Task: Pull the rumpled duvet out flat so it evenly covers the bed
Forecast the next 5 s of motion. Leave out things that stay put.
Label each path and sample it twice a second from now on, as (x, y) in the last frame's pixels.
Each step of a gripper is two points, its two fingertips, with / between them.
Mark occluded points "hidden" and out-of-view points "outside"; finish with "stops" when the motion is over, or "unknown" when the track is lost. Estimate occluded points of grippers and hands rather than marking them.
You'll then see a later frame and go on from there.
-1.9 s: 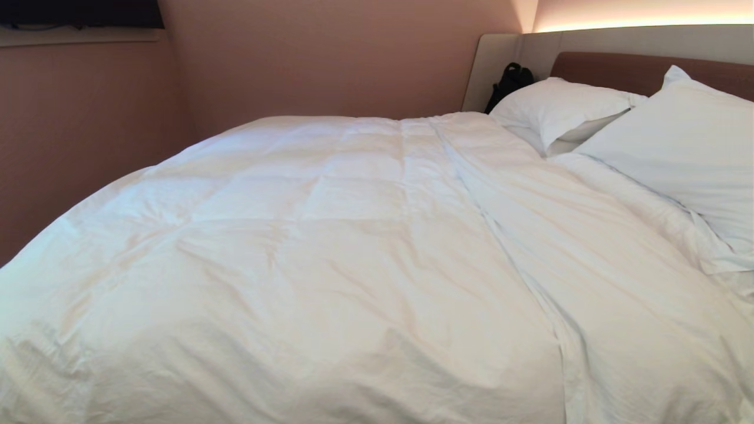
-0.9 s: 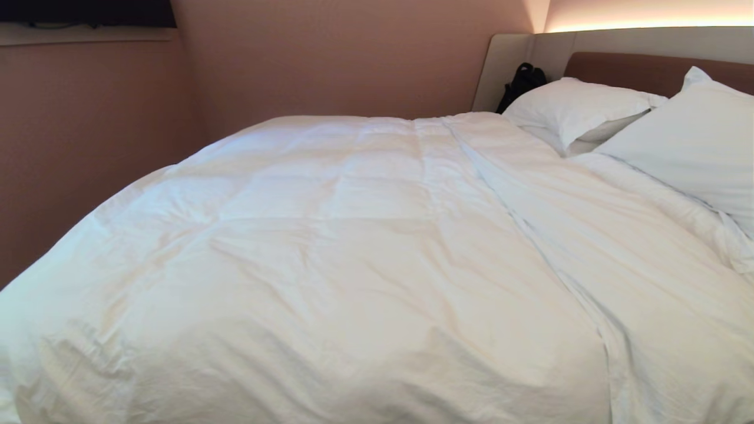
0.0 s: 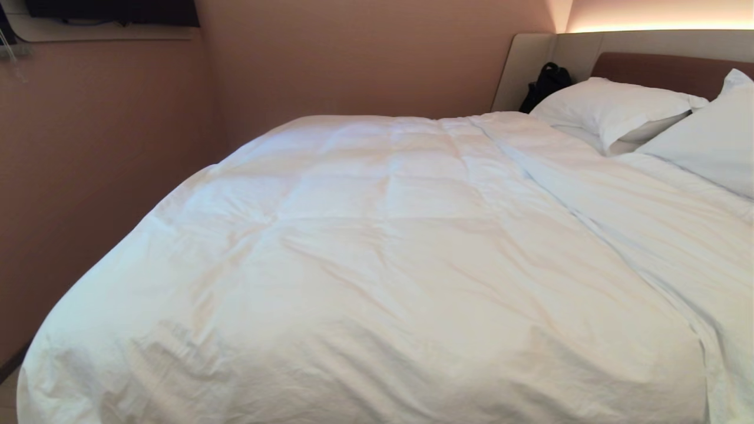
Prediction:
white duvet: (415, 278) (437, 276) (455, 275) (473, 274) (483, 274) (482, 274) (482, 274) (489, 274) (502, 273) stops

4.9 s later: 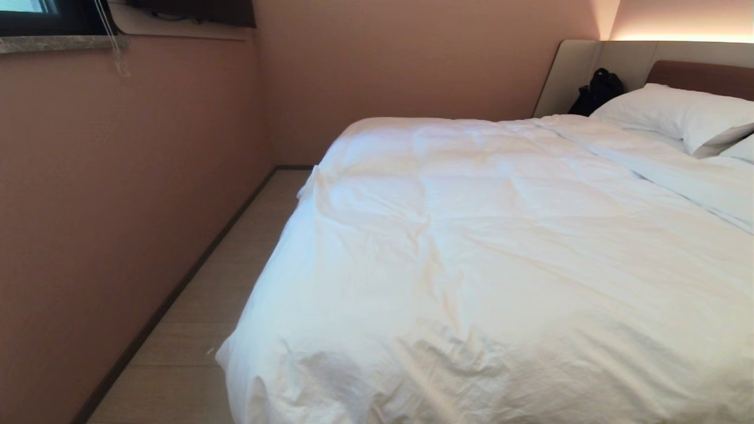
robot's left gripper: outside outside outside outside outside outside (67, 317)/(69, 317) (135, 209)/(137, 208) (168, 185)/(169, 184) (179, 154)/(180, 153) (214, 174)/(215, 173)

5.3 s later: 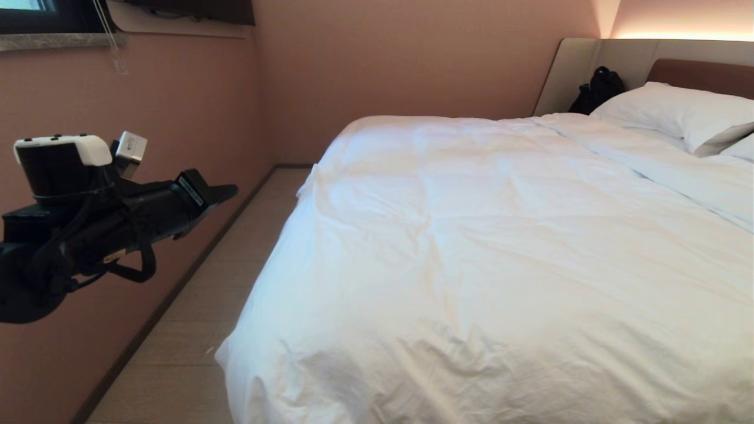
robot's left gripper: (240, 190)/(241, 189) (254, 200)/(254, 199) (260, 213)/(260, 212) (264, 223)/(265, 222) (260, 237)/(261, 236) (267, 253)/(268, 253) (280, 264)/(281, 263) (278, 275)/(292, 271) (272, 290)/(301, 282) (271, 297)/(305, 288) (273, 301)/(310, 293)

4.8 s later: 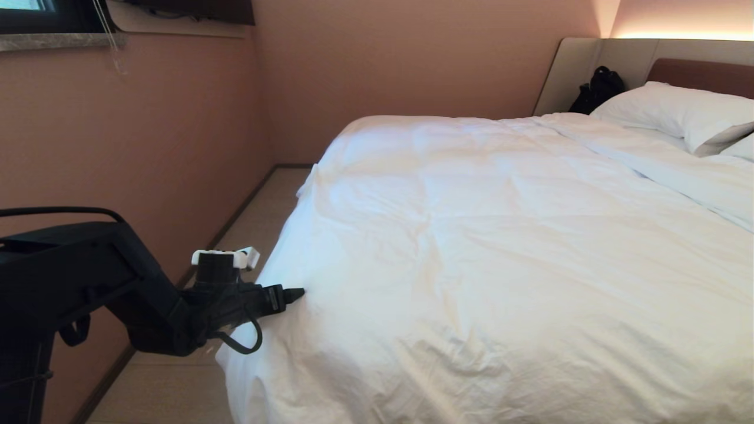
robot's left gripper: (272, 299)/(308, 291) (274, 303)/(311, 295) (282, 303)/(303, 299) (291, 301)/(293, 301) (282, 307)/(284, 307) (267, 317)/(269, 317) (254, 323)/(255, 322) (236, 294)/(237, 293) (243, 242)/(245, 241) (264, 235)/(265, 234) (273, 245)/(274, 245)

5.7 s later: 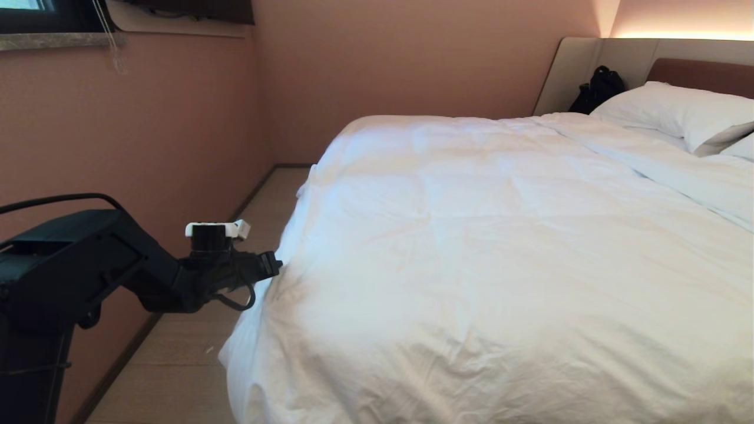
robot's left gripper: (284, 262)/(284, 262) (285, 270)/(286, 269) (274, 280)/(275, 279) (249, 280)/(250, 280) (252, 246)/(252, 246) (275, 236)/(276, 235) (284, 244)/(285, 244) (290, 254)/(291, 254) (279, 264)/(280, 264) (253, 265)/(254, 265) (227, 249)/(228, 248)

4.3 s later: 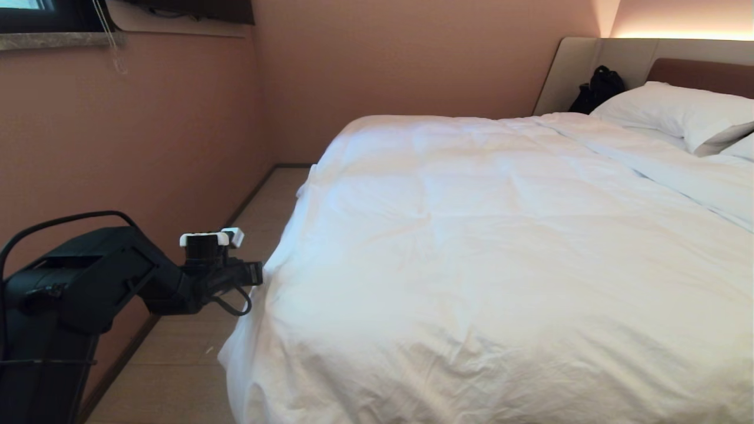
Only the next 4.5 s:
robot's left gripper: (261, 265)/(262, 265) (238, 255)/(239, 255) (203, 241)/(205, 240) (115, 251)/(117, 251) outside/(2, 374) outside outside outside outside outside

